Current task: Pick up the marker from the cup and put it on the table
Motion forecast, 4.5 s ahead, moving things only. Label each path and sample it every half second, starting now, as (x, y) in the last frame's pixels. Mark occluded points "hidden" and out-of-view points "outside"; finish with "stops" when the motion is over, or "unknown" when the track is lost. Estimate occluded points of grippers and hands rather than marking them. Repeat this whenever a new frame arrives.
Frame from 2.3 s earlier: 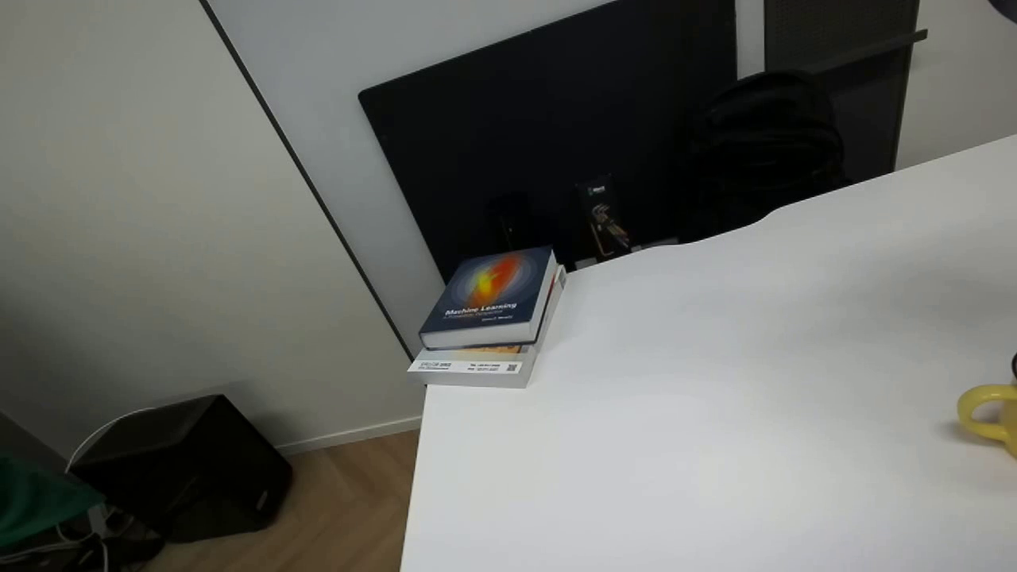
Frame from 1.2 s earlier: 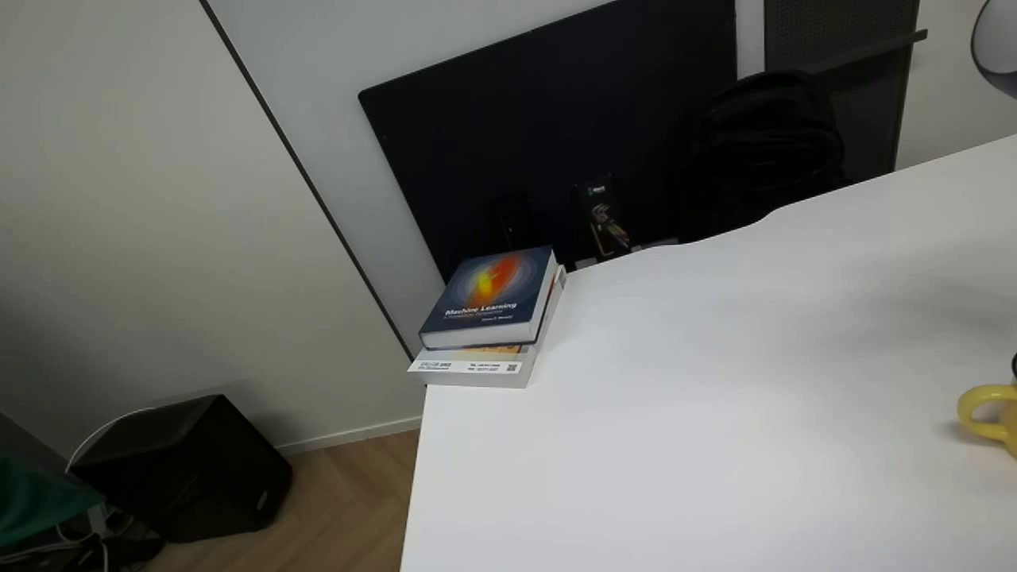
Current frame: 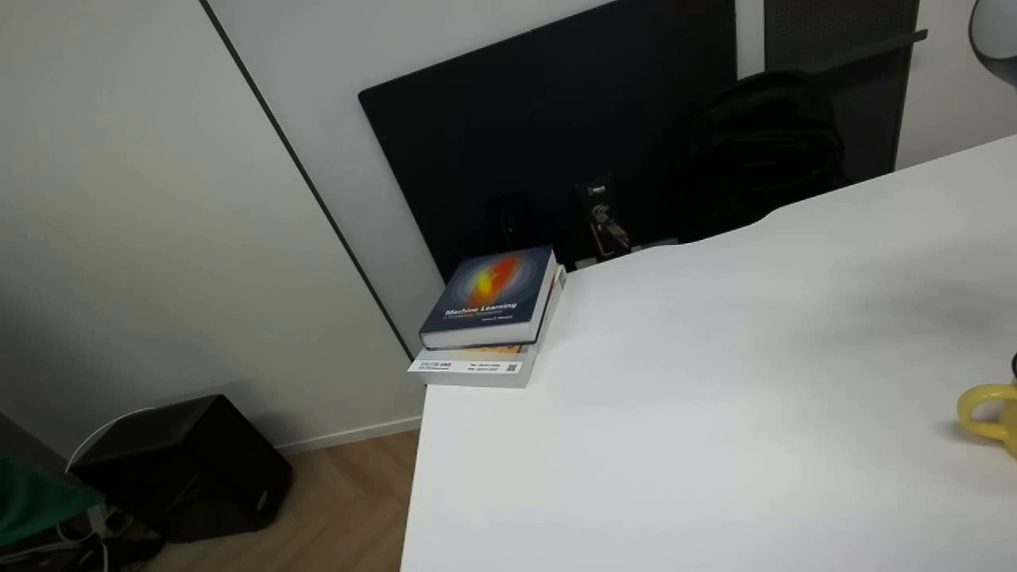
marker: hidden hidden hidden (1010, 336) (1000, 421) (1005, 454) (1010, 487) (1014, 508) hidden hidden

